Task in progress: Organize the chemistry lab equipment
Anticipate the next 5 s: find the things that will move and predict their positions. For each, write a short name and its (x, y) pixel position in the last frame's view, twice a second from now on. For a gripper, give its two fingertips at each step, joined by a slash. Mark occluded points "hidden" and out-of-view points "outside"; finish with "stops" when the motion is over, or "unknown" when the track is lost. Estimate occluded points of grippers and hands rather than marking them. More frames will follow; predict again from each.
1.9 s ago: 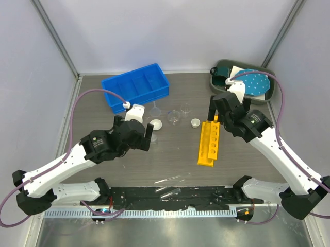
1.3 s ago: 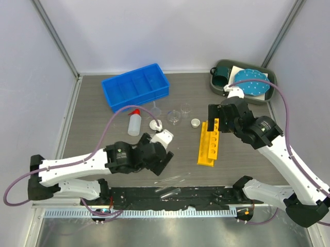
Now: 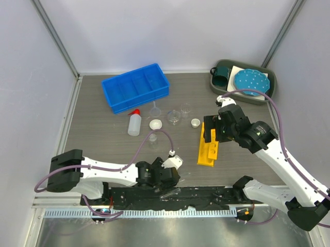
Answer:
long glass test tube: (172, 178) (172, 177) (171, 173) (170, 170) (169, 168) (169, 168) (169, 168) (169, 165) (172, 158) (174, 153) (179, 160)
long glass test tube: (171, 185) (170, 186) (172, 185) (172, 181) (172, 178) (172, 178) (172, 178) (174, 182) (176, 184) stops
robot's left gripper: (156, 174)/(167, 185) (158, 175)/(168, 186) (157, 175)/(167, 185) (156, 171)/(166, 180) (157, 168)/(167, 177) (159, 163)/(169, 171) (159, 165)/(167, 172) (164, 169)/(165, 170) (162, 165)/(163, 165) (170, 159)/(170, 160) (178, 163)/(179, 164)
robot's right gripper: (205, 136)/(224, 133) (205, 136)/(224, 134) (204, 136)/(224, 133) (204, 136)/(224, 133) (204, 136)/(223, 133) (204, 136)/(223, 133) (203, 136)/(222, 134) (203, 137)/(223, 134) (202, 135)/(222, 133) (195, 135)/(211, 131) (191, 150)/(200, 143)

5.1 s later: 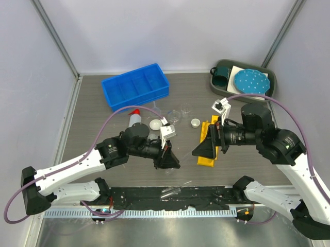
long glass test tube: (181, 163) (182, 163) (182, 163) (184, 162) (183, 160) (184, 159) (184, 157) (190, 146) (205, 118) (221, 107) (220, 111)
robot's left gripper: (179, 164)/(179, 165) (179, 166)/(179, 167) (179, 166)/(179, 167) (181, 165)/(181, 166) (180, 163)/(180, 164) (181, 163)/(181, 164) (181, 159)/(181, 164) (163, 134)/(179, 143) (135, 140)/(154, 144) (128, 146)/(148, 149) (128, 146)/(148, 150)
robot's right gripper: (192, 152)/(201, 144) (195, 148)/(204, 140) (194, 147)/(203, 141) (192, 146)/(198, 143) (195, 147)/(198, 145) (194, 146)/(197, 144) (194, 145)/(196, 144) (197, 131)/(200, 131) (211, 103)/(216, 103) (224, 95)/(228, 96) (221, 103)/(225, 104)

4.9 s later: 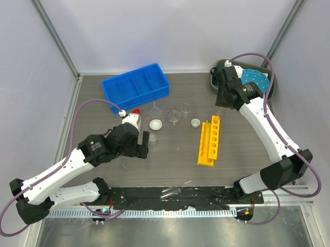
long glass test tube: (220, 111) (219, 115) (217, 118) (216, 121) (216, 122) (216, 122) (216, 122) (216, 122) (216, 122) (216, 122) hidden
robot's left gripper: (128, 146)/(147, 150) (128, 146)/(148, 150) (128, 146)/(148, 150) (128, 146)/(148, 150) (129, 145)/(148, 149) (129, 145)/(149, 150) (149, 161)/(164, 171) (169, 170)/(181, 181) (179, 175)/(189, 186) (177, 178)/(185, 187) (176, 181)/(182, 187)
robot's right gripper: (221, 103)/(225, 103) (220, 106)/(224, 107) (218, 111)/(222, 111) (218, 114)/(221, 115) (218, 115)/(222, 115) (215, 114)/(227, 116) (217, 107)/(231, 109) (213, 121)/(226, 121) (214, 124)/(227, 123) (213, 126)/(227, 125) (212, 127)/(225, 126)

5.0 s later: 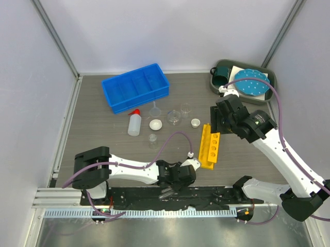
long glass test tube: (177, 186) (177, 186) (178, 183) (179, 174) (178, 170) (176, 167) (177, 165) (176, 165) (176, 163) (181, 152) (199, 134)
robot's left gripper: (176, 180)/(182, 187) (178, 181)/(181, 185) (178, 180)/(180, 183) (182, 173)/(183, 175) (178, 156)/(179, 158) (178, 163)/(179, 165) (181, 161)/(181, 163) (180, 161)/(180, 163) (178, 158)/(179, 163) (167, 146)/(176, 156) (153, 142)/(165, 151)
robot's right gripper: (212, 127)/(225, 126) (211, 128)/(224, 127) (210, 128)/(223, 127) (211, 128)/(224, 127) (204, 130)/(216, 128) (192, 147)/(199, 143) (184, 156)/(190, 153) (182, 155)/(185, 154) (182, 154)/(184, 153) (188, 142)/(190, 141) (209, 117)/(212, 117)

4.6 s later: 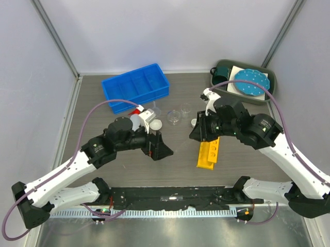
long glass test tube: hidden hidden (216, 122) (216, 122) (216, 122) (217, 125) (218, 128) stops
long glass test tube: (184, 145) (203, 131) (219, 121) (218, 123) (217, 124) (217, 128) (216, 131) stops
robot's left gripper: (162, 142)/(173, 152) (152, 143)/(165, 152) (152, 144)/(165, 152) (153, 144)/(165, 153) (153, 144)/(165, 153) (153, 145)/(165, 153) (154, 145)/(166, 153) (154, 145)/(166, 153) (154, 148)/(167, 155) (165, 165)/(178, 177) (167, 178)/(177, 193)
robot's right gripper: (191, 136)/(193, 135) (215, 114)/(219, 113) (223, 113)/(226, 114) (221, 117)/(225, 117) (220, 117)/(223, 117) (219, 123)/(223, 123) (218, 127)/(222, 127) (218, 128)/(221, 128) (214, 128)/(226, 129) (218, 121)/(232, 122) (214, 126)/(228, 126)

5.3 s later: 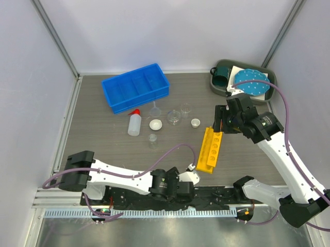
short glass test tube: hidden hidden hidden hidden hidden hidden hidden (173, 162) (176, 155) (177, 152) (177, 152)
robot's left gripper: (165, 183)/(174, 197) (161, 189)/(169, 202) (162, 192)/(170, 204) (163, 195)/(169, 206) (165, 197)/(169, 205) (167, 198)/(169, 201) (165, 192)/(167, 195) (166, 173)/(169, 176) (170, 162)/(172, 164) (173, 157)/(174, 160) (173, 157)/(174, 160)
robot's right gripper: (214, 127)/(227, 127) (213, 127)/(227, 127) (212, 128)/(226, 128) (211, 128)/(225, 128) (209, 128)/(223, 128) (209, 129)/(222, 128) (209, 129)/(222, 128) (201, 129)/(214, 129) (188, 136)/(197, 134) (182, 141)/(189, 140) (179, 143)/(184, 142)

